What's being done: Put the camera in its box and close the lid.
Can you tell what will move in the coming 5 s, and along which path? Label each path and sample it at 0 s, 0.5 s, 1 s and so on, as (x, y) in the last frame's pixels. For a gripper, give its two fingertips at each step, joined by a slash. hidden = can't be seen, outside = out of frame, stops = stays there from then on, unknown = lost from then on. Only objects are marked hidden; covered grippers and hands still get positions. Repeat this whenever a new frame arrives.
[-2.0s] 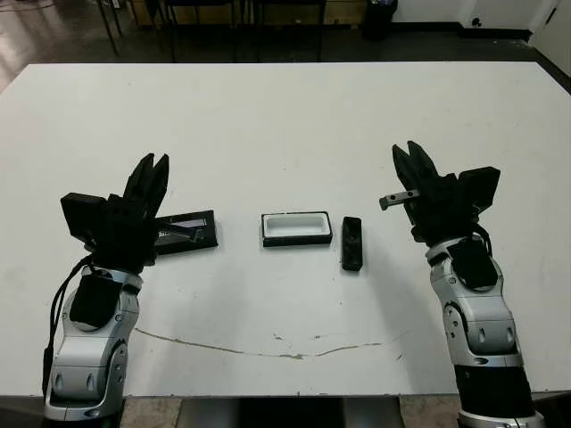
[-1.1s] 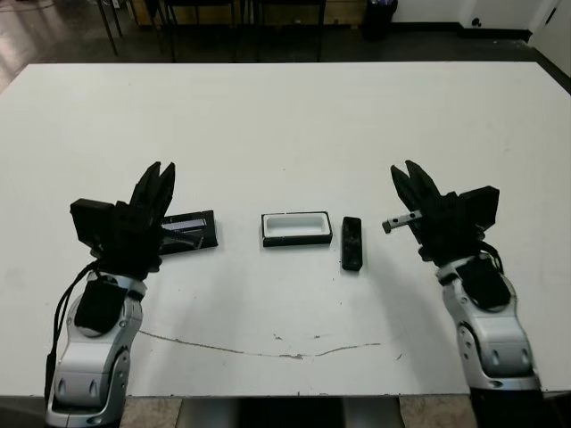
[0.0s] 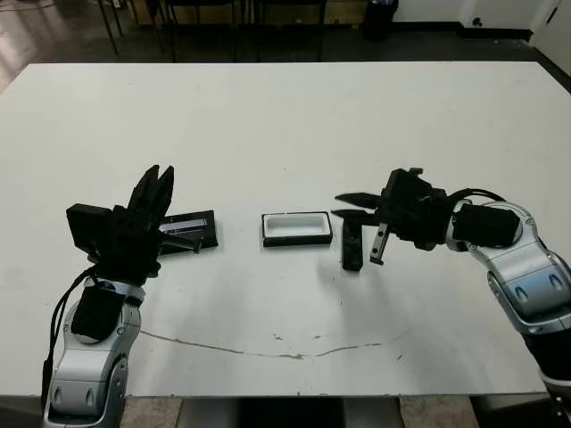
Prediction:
small black camera: (352, 243) (352, 243) (352, 243) (352, 242) (354, 240) (361, 237) (365, 235) stops
left gripper: (158, 165)/(172, 166) (161, 166)/(175, 167) (161, 167)/(175, 168) (162, 167)/(176, 168) (163, 168)/(177, 169) (163, 169)/(178, 169) (163, 169)/(177, 170) (162, 170)/(176, 171) (164, 172)/(179, 173) (170, 174)/(184, 175) (171, 175)/(185, 176)
right gripper: (330, 211)/(335, 197) (326, 232)/(327, 217) (323, 248)/(324, 233) (326, 260)/(325, 245) (332, 263)/(332, 250) (348, 261)/(347, 248) (357, 247)/(359, 234) (361, 226)/(366, 213) (384, 213)/(394, 204) (386, 223)/(400, 215) (366, 241)/(403, 217)

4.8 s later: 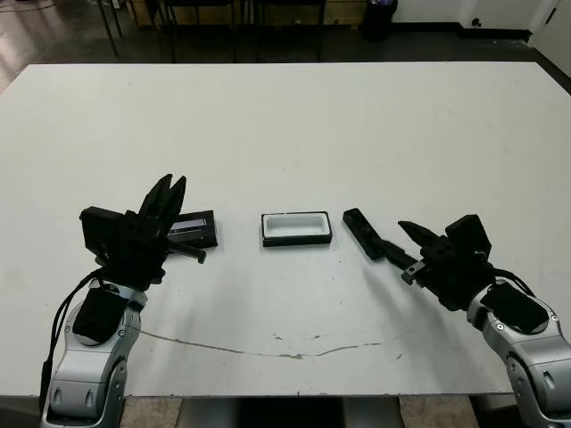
small black camera: (366, 235) (366, 235) (365, 234) (364, 233) (363, 233) (397, 157) (326, 144) (307, 179) (307, 195) (306, 210) (304, 220)
right gripper: (374, 241)/(398, 222) (355, 241)/(410, 210) (355, 243)/(399, 218) (355, 246)/(388, 226) (355, 248)/(377, 235) (388, 174)/(414, 159) (332, 162)/(344, 136) (321, 192)/(319, 167) (322, 205)/(317, 181) (323, 219)/(316, 196) (321, 228)/(314, 206)

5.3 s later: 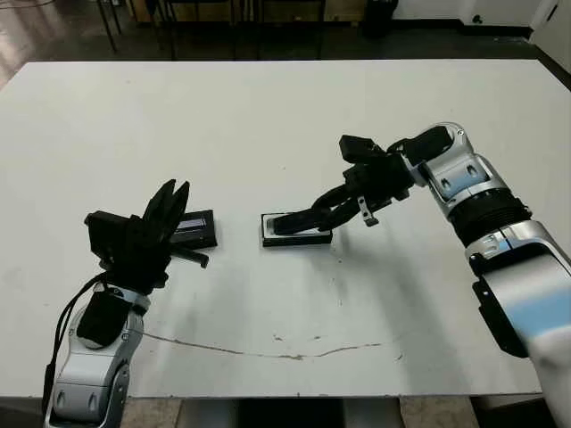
left gripper: (175, 179)/(188, 181) (175, 179)/(188, 181) (176, 179)/(189, 181) (177, 180)/(191, 183) (177, 180)/(191, 183) (176, 181)/(190, 183) (176, 182)/(189, 184) (176, 182)/(190, 184) (177, 182)/(190, 185) (174, 179)/(188, 182) (158, 164)/(173, 166)
right gripper: (319, 229)/(311, 208) (315, 231)/(309, 210) (311, 232)/(305, 211) (307, 227)/(304, 201) (301, 206)/(309, 154) (303, 179)/(332, 122) (316, 179)/(340, 154) (310, 198)/(318, 185) (306, 223)/(312, 207) (320, 217)/(327, 203) (356, 176)/(367, 168)

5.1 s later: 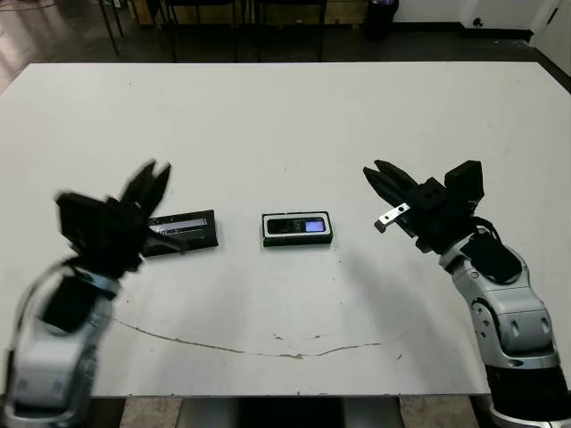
black box lid: (178, 234) (178, 234) (178, 234) (178, 234) (178, 247) (178, 259) stops
left gripper: (154, 160)/(170, 163) (117, 81)/(130, 92) (136, 134)/(146, 144) (154, 186)/(162, 197) (155, 215)/(159, 227) (154, 233)/(156, 245) (146, 208)/(154, 219) (139, 184)/(152, 192) (142, 189)/(169, 212) (153, 215)/(199, 263) (153, 229)/(209, 276)
right gripper: (363, 168)/(375, 160) (359, 182)/(369, 174) (355, 184)/(365, 175) (352, 185)/(361, 177) (352, 186)/(362, 178) (352, 188)/(362, 179) (352, 190)/(361, 181) (351, 192)/(361, 183) stops

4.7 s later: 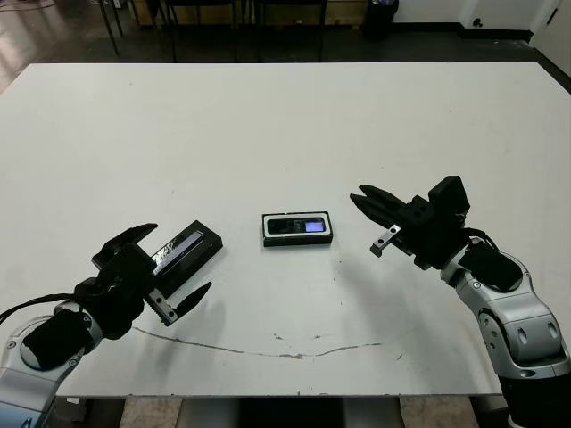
black box lid: (178, 259) (178, 259) (178, 259) (178, 259) (178, 257) (181, 251) (200, 214) (236, 175) (255, 200) (261, 213) (267, 218)
left gripper: (158, 225)/(211, 283) (149, 232)/(208, 271) (145, 235)/(201, 273) (145, 241)/(199, 281) (153, 249)/(196, 274) (158, 247)/(199, 267) (175, 208)/(216, 234) (212, 163)/(243, 202) (235, 184)/(254, 226) (242, 197)/(257, 241) (248, 205)/(263, 248)
right gripper: (350, 194)/(359, 185) (350, 194)/(360, 186) (351, 196)/(360, 188) (352, 197)/(360, 188) (354, 198)/(362, 189) (355, 197)/(364, 189) (362, 192)/(371, 184) (377, 182)/(386, 176) (383, 178)/(392, 173) stops

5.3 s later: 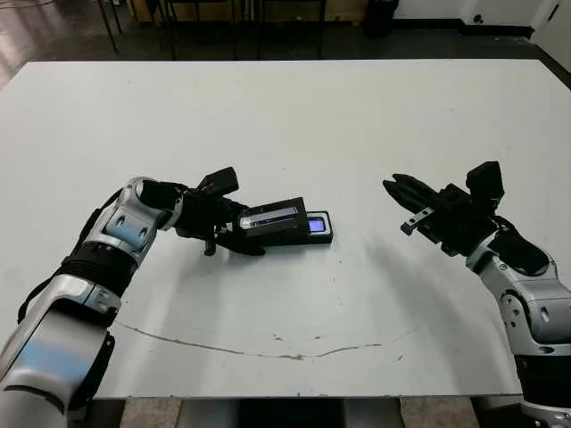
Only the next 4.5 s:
black box lid: (271, 221) (279, 221) (289, 220) (299, 222) (303, 226) (301, 226) stops
left gripper: (252, 210)/(266, 252) (259, 208)/(274, 252) (268, 207)/(283, 251) (277, 207)/(291, 251) (283, 207)/(295, 251) (285, 207)/(296, 250) (251, 202)/(264, 254) (218, 196)/(232, 259) (197, 148)/(240, 168) (255, 167)/(277, 170)

